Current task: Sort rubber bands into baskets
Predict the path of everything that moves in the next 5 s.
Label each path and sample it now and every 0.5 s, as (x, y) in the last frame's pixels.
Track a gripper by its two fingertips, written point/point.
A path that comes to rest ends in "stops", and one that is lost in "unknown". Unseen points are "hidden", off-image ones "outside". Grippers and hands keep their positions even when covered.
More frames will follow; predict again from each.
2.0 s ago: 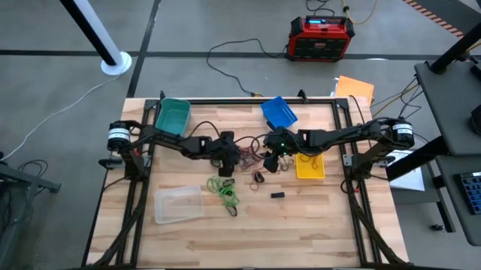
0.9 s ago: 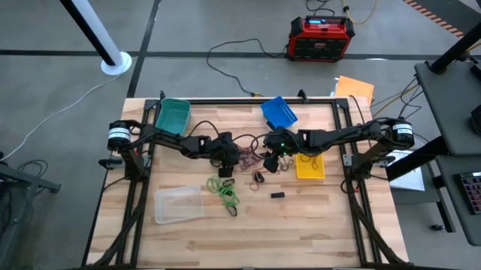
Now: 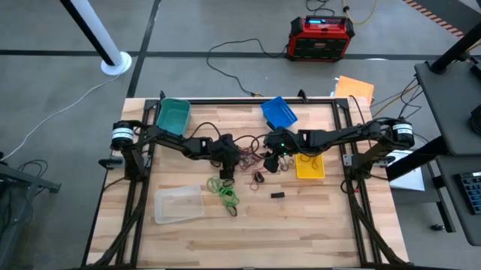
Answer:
robot's left gripper: (239, 159)/(239, 160) (240, 158)/(240, 158) (239, 148)/(239, 148) (232, 146)/(233, 150) (229, 160)/(229, 166) (228, 162)/(227, 167) (228, 161)/(228, 161) (232, 149)/(232, 149) (222, 155)/(222, 155) (217, 163)/(217, 163) (232, 168)/(232, 169)

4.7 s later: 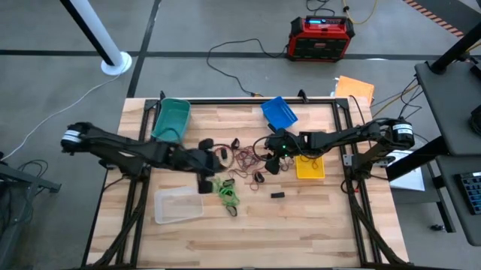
long brown rubber band: (239, 173) hidden hidden hidden hidden hidden hidden hidden hidden hidden (185, 207)
robot's left gripper: (226, 168)/(226, 168) (231, 173)/(233, 175) (232, 170)/(238, 177) (228, 170)/(233, 175) (231, 171)/(231, 171) (230, 167)/(230, 167) (204, 183)/(204, 183) (175, 190)/(175, 190) (175, 183)/(177, 187) (210, 187)/(211, 191) (209, 177)/(210, 182)
robot's right gripper: (261, 156)/(263, 150) (262, 159)/(265, 152) (265, 161)/(267, 154) (265, 161)/(267, 154) (265, 161)/(267, 154) (265, 161)/(267, 154) (265, 161)/(267, 154) (265, 161)/(267, 154) (265, 160)/(267, 154) (257, 159)/(259, 153) (248, 169)/(248, 161)

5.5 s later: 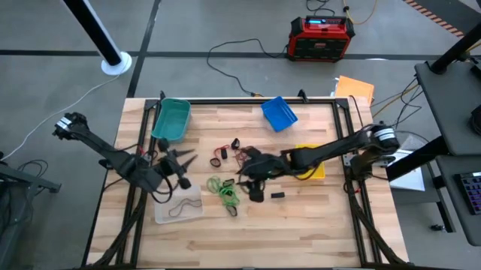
robot's right gripper: (236, 184)/(236, 176) (225, 193)/(225, 185) (224, 187)/(225, 180) (222, 186)/(223, 179) (224, 186)/(225, 180) (239, 186)/(240, 183) (228, 186)/(228, 179) (228, 185)/(229, 180) (230, 185)/(230, 182) (234, 184)/(235, 182) (237, 185)/(238, 180)

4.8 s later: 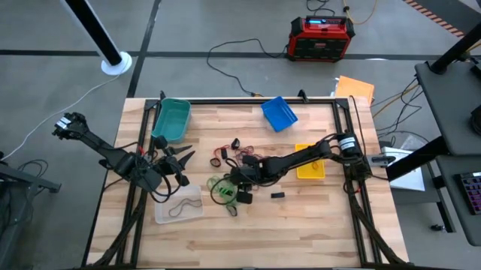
robot's left gripper: (192, 147)/(194, 150) (192, 147)/(194, 150) (192, 147)/(194, 150) (192, 147)/(194, 150) (192, 147)/(194, 151) (192, 147)/(194, 151) (192, 147)/(194, 151) (200, 161)/(201, 165) (218, 169)/(219, 173) (214, 166)/(213, 170) (211, 162)/(211, 165)
robot's right gripper: (238, 184)/(238, 180) (234, 189)/(236, 182) (234, 188)/(235, 184) (234, 186)/(234, 186) (246, 154)/(246, 154) (274, 110)/(274, 110) (275, 112)/(279, 109) (258, 135)/(261, 128) (259, 150)/(261, 144) (260, 155)/(262, 149) (260, 156)/(261, 149)

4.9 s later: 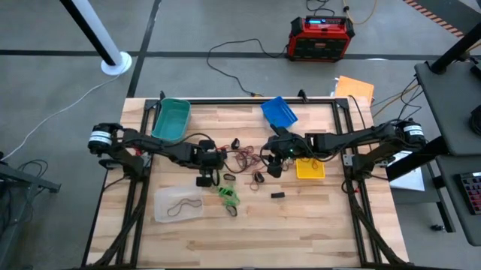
robot's left gripper: (213, 162)/(212, 166) (211, 162)/(211, 165) (211, 161)/(211, 165) (209, 159)/(209, 163) (203, 169)/(203, 173) (178, 193)/(179, 197) (161, 197)/(161, 201) (160, 192)/(160, 196) (199, 170)/(198, 174) (209, 159)/(208, 163) (212, 162)/(211, 165)

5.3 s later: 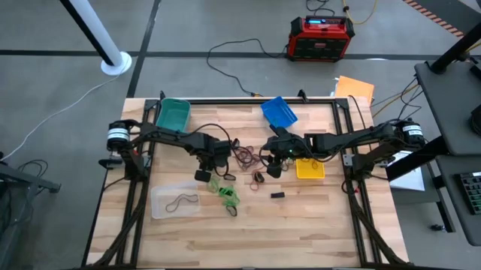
wide black rubber band: hidden hidden (219, 140) hidden hidden hidden (165, 122) stops
robot's left gripper: (211, 163)/(210, 167) (213, 164)/(213, 164) (217, 141)/(217, 141) (176, 118)/(176, 118) (171, 114)/(174, 117) (186, 119)/(190, 125) (219, 152)/(219, 160) (222, 161)/(221, 168) (223, 161)/(223, 167) (224, 166)/(224, 166) (239, 162)/(239, 162)
robot's right gripper: (260, 157)/(261, 150) (260, 157)/(261, 150) (259, 156)/(261, 150) (259, 157)/(261, 150) (259, 157)/(261, 151) (259, 159)/(261, 152) (256, 166)/(258, 160) (257, 167)/(258, 161) (257, 167)/(258, 161) (256, 167)/(258, 160) (253, 170)/(253, 163)

